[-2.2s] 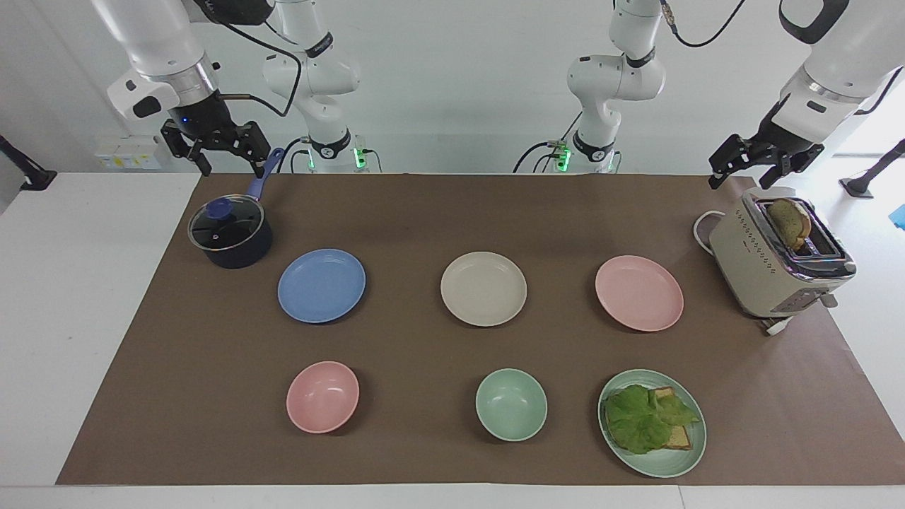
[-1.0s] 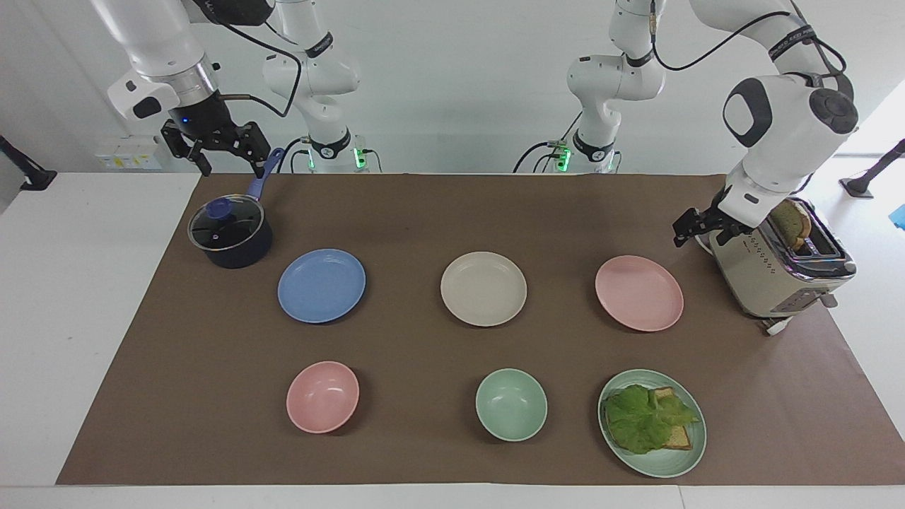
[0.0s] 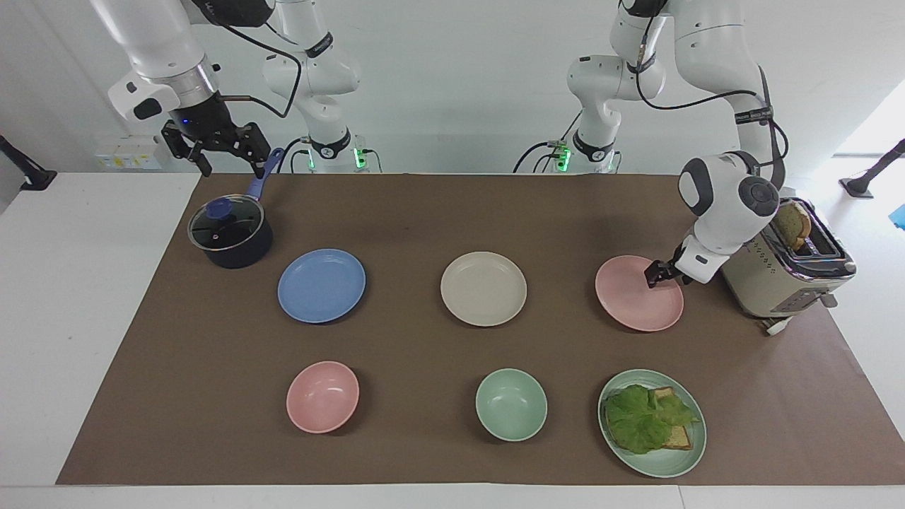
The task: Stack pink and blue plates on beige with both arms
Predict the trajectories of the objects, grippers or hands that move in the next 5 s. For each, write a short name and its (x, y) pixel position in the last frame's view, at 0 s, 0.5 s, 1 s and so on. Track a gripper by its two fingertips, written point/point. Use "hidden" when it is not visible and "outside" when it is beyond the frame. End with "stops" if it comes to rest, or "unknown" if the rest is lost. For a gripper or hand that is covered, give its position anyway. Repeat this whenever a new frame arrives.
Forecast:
pink plate: (639, 293) (630, 291) (621, 277) (568, 273) (503, 275) (484, 281) stops
robot's left gripper: (654, 286)/(687, 282) (666, 285)/(670, 284) (666, 263)/(667, 263) (613, 260)/(614, 260) (534, 265)/(536, 265) (522, 272)/(523, 271) (521, 274)/(527, 273) (522, 278)/(555, 274) (622, 274)/(660, 268) (678, 249)/(719, 244) (697, 212)/(742, 209)
robot's right gripper: (209, 172)/(259, 174) (209, 172)/(258, 174) (209, 172)/(258, 174) (209, 172)/(258, 174) (200, 177)/(248, 180) (207, 197)/(253, 201) (220, 233)/(265, 234) (234, 260)/(275, 262) (245, 282)/(284, 282) (253, 285)/(289, 284) (270, 287)/(284, 287)

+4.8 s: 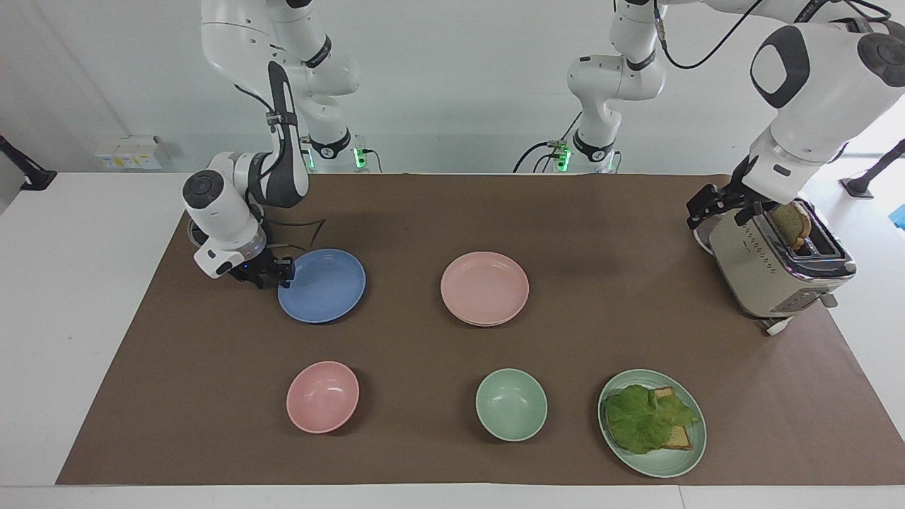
blue plate: (321, 286) (318, 283) (320, 280) (339, 263) (413, 254) (471, 266) (493, 284) (493, 288) (490, 283) (482, 282) (478, 283)
robot's left gripper: (696, 223)/(740, 219) (698, 203)/(743, 200) stops
robot's right gripper: (261, 286)/(286, 285) (276, 285)/(280, 284) (277, 280)/(278, 280) (289, 263)/(291, 263) (366, 247)/(368, 247) (432, 259)/(434, 259) (449, 277)/(451, 277) (450, 284)/(452, 284) (448, 280)/(450, 279) (440, 279)/(442, 279) (434, 283)/(436, 283)

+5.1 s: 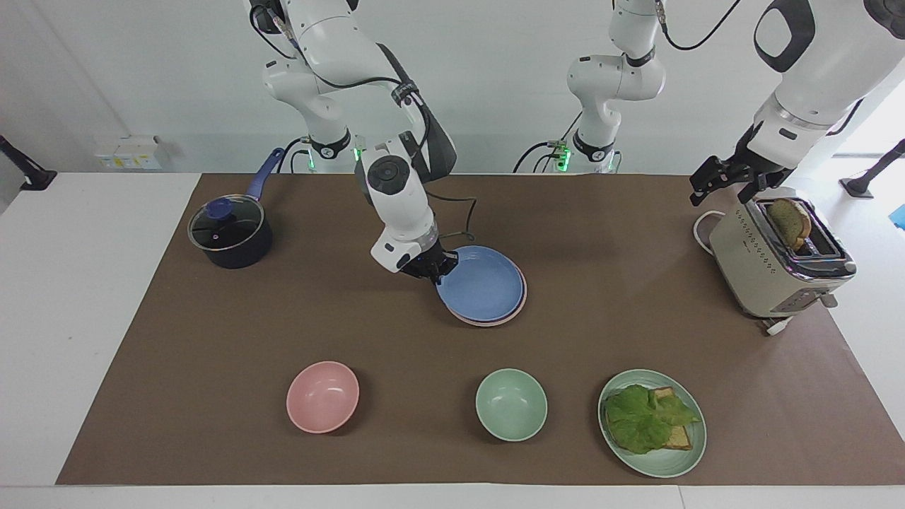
robot's right gripper: (436, 282)/(438, 282) (432, 284)/(442, 283) (407, 288)/(446, 284) (333, 281)/(378, 282) (316, 247)/(363, 249) (278, 204)/(327, 209) (231, 174)/(277, 185) (182, 157)/(226, 168) (189, 168)/(238, 174) (198, 174)/(246, 180) (195, 166)/(244, 170)

